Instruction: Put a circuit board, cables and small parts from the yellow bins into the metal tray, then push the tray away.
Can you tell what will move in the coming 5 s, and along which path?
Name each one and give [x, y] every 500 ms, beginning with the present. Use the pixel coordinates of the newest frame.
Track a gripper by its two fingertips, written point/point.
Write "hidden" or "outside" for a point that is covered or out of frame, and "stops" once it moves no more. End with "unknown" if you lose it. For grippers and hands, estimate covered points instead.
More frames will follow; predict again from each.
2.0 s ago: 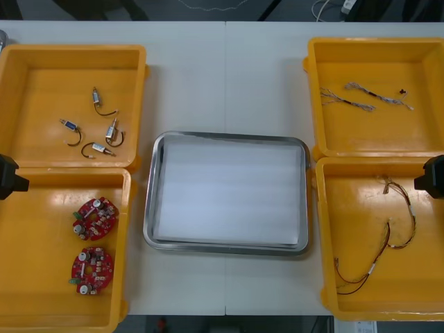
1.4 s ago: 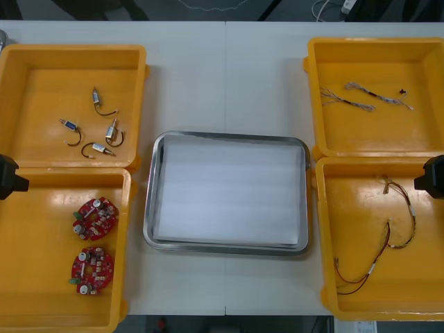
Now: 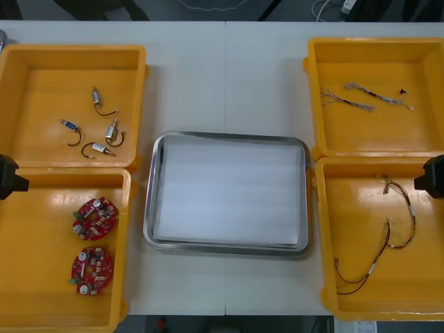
multicoloured cable: [404, 211] [404, 211] [404, 211] [404, 211] [404, 211] [404, 211] [404, 211] [404, 211] [404, 211] [404, 211] [417, 212]
robot's left gripper: [24, 187]/outside [24, 187]/outside [25, 197]/outside [37, 207]/[10, 207] [62, 211]/[37, 209] [76, 214]/[53, 213] [81, 222]/[59, 221] [81, 229]/[58, 228] [88, 229]/[66, 229] [88, 229]/[66, 229] [81, 229]/[74, 229]
robot's right gripper: [416, 186]/[443, 188] [416, 186]/[443, 188] [416, 186]/[443, 188] [415, 187]/[442, 189] [415, 199]/[440, 202] [407, 205]/[431, 208] [408, 212]/[431, 215] [400, 214]/[422, 216] [403, 214]/[417, 216] [410, 215]/[411, 215] [431, 212]/[431, 212]

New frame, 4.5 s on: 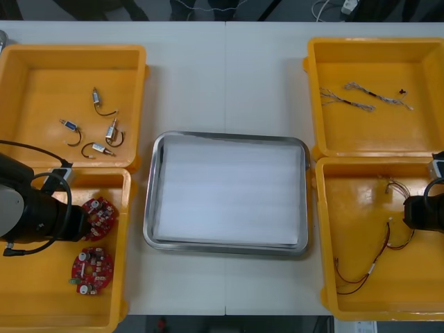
round red circuit board: [96, 219] [93, 221] [92, 223] [67, 210] [91, 167] [157, 177] [181, 200] [187, 210] [188, 214] stops
multicoloured cable: [404, 211] [417, 212] [426, 214] [427, 216] [407, 209] [400, 207] [400, 207] [401, 206] [401, 205] [394, 202] [356, 194]
robot's left gripper: [88, 229]/[66, 229] [81, 229]/[74, 229] [79, 232]/[72, 232] [52, 220]/[44, 220] [76, 176]/[68, 174] [143, 186]/[135, 186] [169, 211]/[161, 211] [178, 219]/[171, 219] [187, 220]/[164, 218] [182, 206]/[158, 205] [158, 149]/[133, 155]
robot's right gripper: [410, 215]/[411, 215] [431, 212]/[431, 212] [437, 212]/[437, 212] [438, 210]/[438, 210] [416, 203]/[417, 202] [409, 200]/[409, 200] [409, 200]/[409, 200] [409, 199]/[410, 199] [410, 199]/[411, 198] [408, 194]/[409, 194] [365, 181]/[365, 180]

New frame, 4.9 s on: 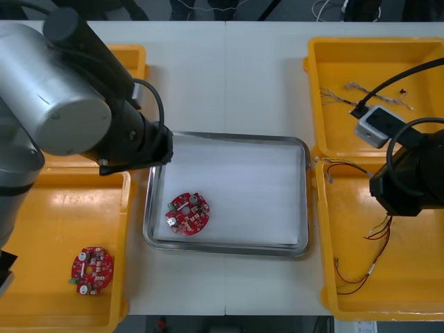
multicoloured cable: [367, 193] [312, 198] [282, 205] [265, 212] [256, 215] [256, 215] [256, 211] stops
small blue solenoid: hidden [71, 129] [71, 129] [71, 129] [71, 129] [71, 129] [71, 129] [69, 130] [68, 127] [75, 115] [110, 117]
robot's left gripper: [167, 160]/[142, 165] [113, 124]/[90, 134] [75, 112]/[54, 126] [69, 107]/[51, 121] [75, 115]/[57, 128] [74, 120]/[57, 133] [78, 119]/[61, 132] [73, 124]/[68, 127] [73, 123]/[67, 126] [70, 108]/[63, 111] [119, 106]/[112, 107]
robot's right gripper: [375, 182]/[376, 182] [320, 183]/[321, 182] [286, 191]/[286, 190] [263, 201]/[263, 201] [257, 208]/[257, 207] [255, 213]/[257, 202] [257, 219]/[260, 196] [279, 207]/[284, 183] [289, 161]/[301, 136] [334, 130]/[354, 111] [375, 120]/[399, 107]

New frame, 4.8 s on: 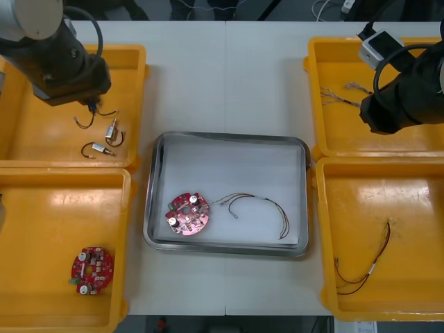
small blue solenoid: [89, 110] [142, 129] [160, 158] [173, 165] [181, 169] stops
robot's left gripper: [94, 101]/[87, 103] [148, 120]/[141, 121] [169, 150]/[162, 150] [186, 159]/[179, 159] [189, 163]/[183, 163] [199, 160]/[177, 161] [175, 126]/[152, 133] [117, 102]/[93, 109] [96, 102]/[74, 109] [101, 94]/[81, 101] [108, 97]/[89, 103]
robot's right gripper: [364, 118]/[388, 103] [393, 124]/[418, 114] [417, 128]/[442, 123] [415, 122]/[440, 119] [407, 98]/[431, 97] [403, 90]/[426, 87] [397, 87]/[416, 79] [395, 86]/[410, 73] [387, 81]/[400, 66] [380, 104]/[393, 90] [378, 112]/[392, 99]

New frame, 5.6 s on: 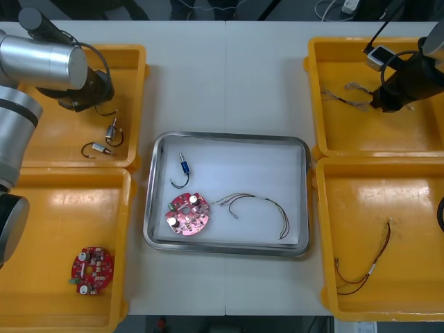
small silver solenoid: [100, 102] [94, 107] [95, 106] [101, 117] [106, 123] stops
grey twisted cable: [379, 96] [379, 96] [379, 94] [378, 91] [380, 90] [387, 84] [392, 72] [349, 69] [297, 85] [276, 131] [262, 153]
robot's left gripper: [102, 98]/[96, 100] [96, 106]/[90, 108] [96, 103]/[90, 105] [100, 113]/[93, 114] [109, 118]/[102, 119] stops
robot's right gripper: [372, 106]/[386, 94] [370, 106]/[384, 93] [374, 102]/[377, 99] [375, 98]/[375, 98] [380, 89]/[380, 89] [389, 82]/[389, 82] [398, 73]/[398, 72] [356, 61]/[356, 61] [299, 77]/[300, 77] [275, 127]/[275, 127] [256, 150]/[256, 150]

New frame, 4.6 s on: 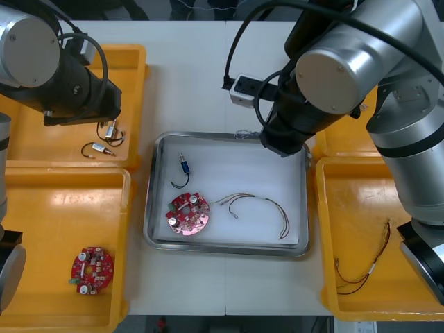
small silver solenoid: [105, 122] [105, 122] [106, 123] [106, 123] [107, 123] [134, 142] [182, 158] [204, 173] [208, 177] stops
grey twisted cable: [273, 142] [259, 156] [256, 162] [258, 165] stops
robot's left gripper: [108, 118]/[101, 118] [108, 118]/[102, 119] [109, 118]/[102, 119] [109, 118]/[103, 119] [110, 118]/[103, 119] [137, 138]/[130, 139] [186, 148]/[179, 149] [210, 164]/[204, 164] [220, 167]/[199, 168] [210, 159]/[187, 163] [157, 134]/[132, 141]
robot's right gripper: [274, 135]/[274, 135] [256, 153]/[256, 153] [254, 159]/[254, 159] [259, 165]/[260, 161] [263, 177]/[268, 156] [278, 160]/[287, 138] [303, 121]/[324, 108] [349, 113]/[374, 110] [393, 130]/[419, 132] [403, 158]/[429, 161] [410, 171]/[436, 174]

